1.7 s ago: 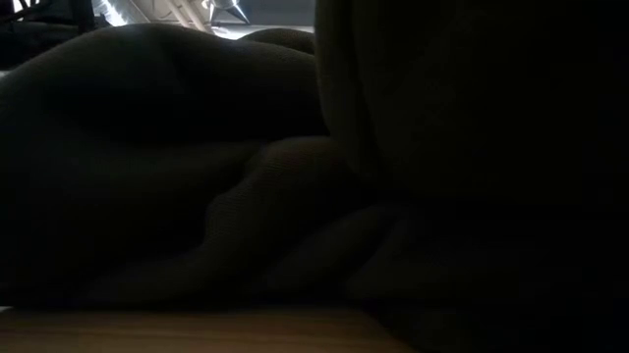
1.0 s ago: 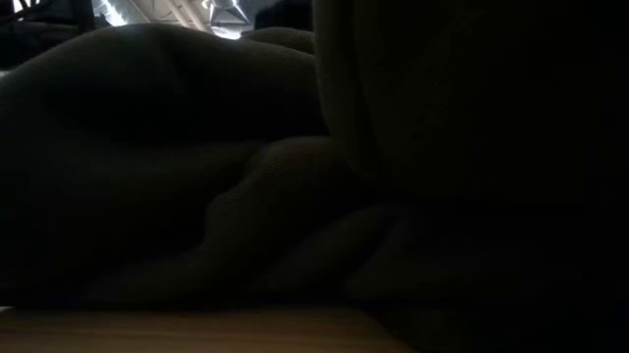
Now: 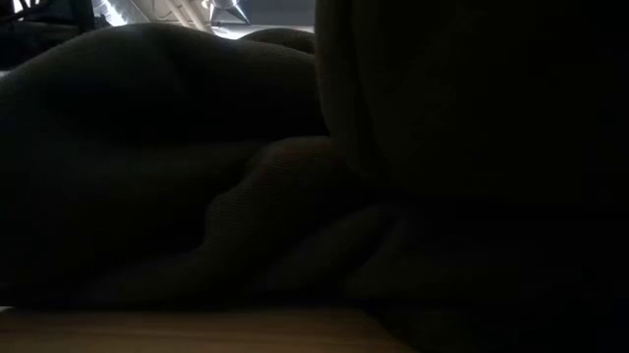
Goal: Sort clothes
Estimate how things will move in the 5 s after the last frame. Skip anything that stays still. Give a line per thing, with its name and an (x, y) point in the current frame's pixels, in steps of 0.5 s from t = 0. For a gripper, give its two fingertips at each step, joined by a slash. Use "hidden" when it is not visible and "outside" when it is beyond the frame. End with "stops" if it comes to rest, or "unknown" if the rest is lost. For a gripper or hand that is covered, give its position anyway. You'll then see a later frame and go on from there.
dark green hoodie: (334, 167) (334, 167) (334, 167) (334, 167) (334, 167) (334, 167) (334, 167) (334, 167) (334, 167) (350, 175) (369, 178)
right gripper: outside outside outside outside outside outside outside outside outside (359, 103)/(383, 103) (315, 143)/(330, 143)

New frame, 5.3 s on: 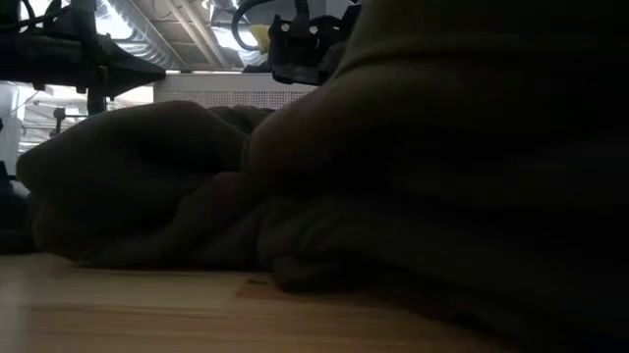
dark green hoodie: (374, 178) (375, 171) (336, 137) (263, 115) (253, 128) (267, 148) (267, 152) (265, 152) (252, 152) (244, 151) (240, 148)
right gripper: (310, 152)/(316, 152) (313, 74)/(319, 74) outside outside (275, 20)/(285, 22) outside (357, 18)/(363, 17) (378, 78)/(384, 78) (280, 87)/(287, 91) (262, 88)/(269, 92) (251, 88)/(258, 93)

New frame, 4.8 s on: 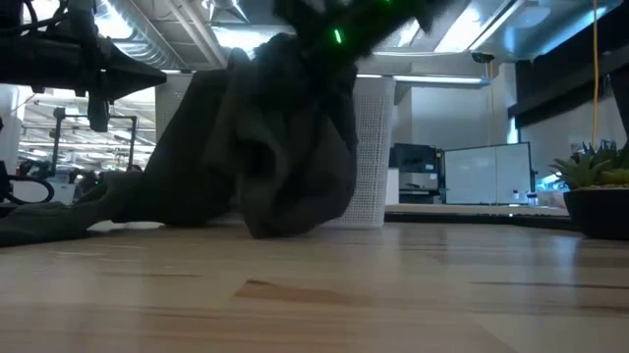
dark green hoodie: (239, 150) (241, 144) (244, 139) (245, 134) (244, 133) (243, 133) (235, 126) (248, 104) (279, 73) (305, 57) (324, 63)
right gripper: (251, 88)/(258, 93) outside outside outside outside (270, 149)/(277, 157) (256, 114)/(262, 121) outside outside outside outside

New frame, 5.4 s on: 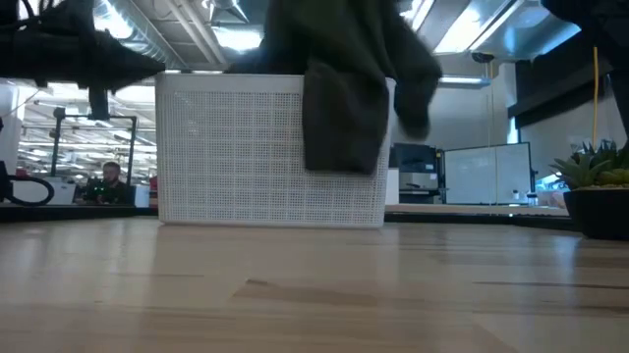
dark green hoodie: (339, 69) (334, 86) (325, 100) (308, 109) (292, 118) (283, 120) (280, 120) (292, 120) (292, 120) (286, 112) (282, 112)
white perforated basket: (273, 149) (273, 149) (272, 149) (268, 148) (263, 148) (260, 147) (263, 147) (271, 145) (271, 145) (270, 145) (265, 145)
left gripper: (166, 69)/(163, 65) (196, 28)/(191, 24) (223, 21)/(218, 18) (248, 62)/(242, 62) (273, 104)/(265, 106) (268, 106)/(260, 108) (267, 100)/(259, 102) (263, 79)/(254, 81) (258, 82)/(247, 84) (214, 75)/(244, 75) (203, 73)/(244, 72)
right gripper: outside outside (309, 54)/(315, 57) (353, 58)/(360, 60) (398, 62)/(404, 64) (376, 116)/(382, 118) (338, 70)/(345, 74) (361, 41)/(365, 44) (346, 109)/(350, 114) (306, 26)/(314, 31) (300, 27)/(308, 34)

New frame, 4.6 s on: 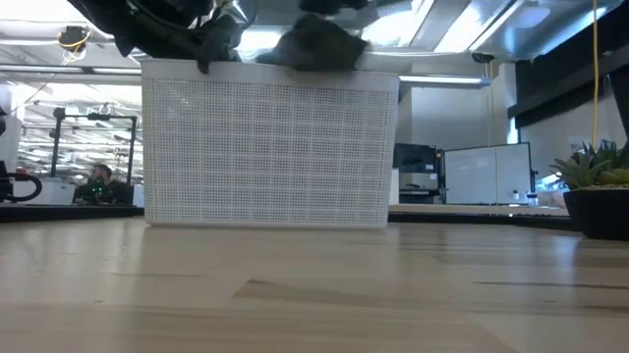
dark green hoodie: (285, 110) (282, 113) (278, 116) (275, 120) (271, 115) (270, 113) (273, 111) (275, 110) (275, 110) (277, 110) (290, 113)
white perforated basket: (269, 145) (264, 145) (259, 144) (255, 144) (253, 144) (253, 144) (253, 144) (253, 144) (253, 144) (255, 144) (268, 146)
left gripper: (204, 74)/(244, 73) (202, 73)/(244, 72) (200, 72)/(244, 71) (198, 72)/(244, 71) (196, 70)/(242, 69) (220, 46)/(235, 44) (229, 38)/(223, 34) (208, 37)/(204, 32) (188, 35)/(184, 30) (172, 40)/(169, 34) (164, 57)/(159, 51)
right gripper: (298, 5)/(307, 10) (301, 33)/(309, 40) (304, 61)/(311, 69) (308, 89)/(313, 99) (304, 44)/(310, 50) (306, 37)/(313, 41) outside (459, 17)/(451, 42) (479, 34)/(471, 62) (491, 63)/(483, 89) (490, 79)/(482, 102)

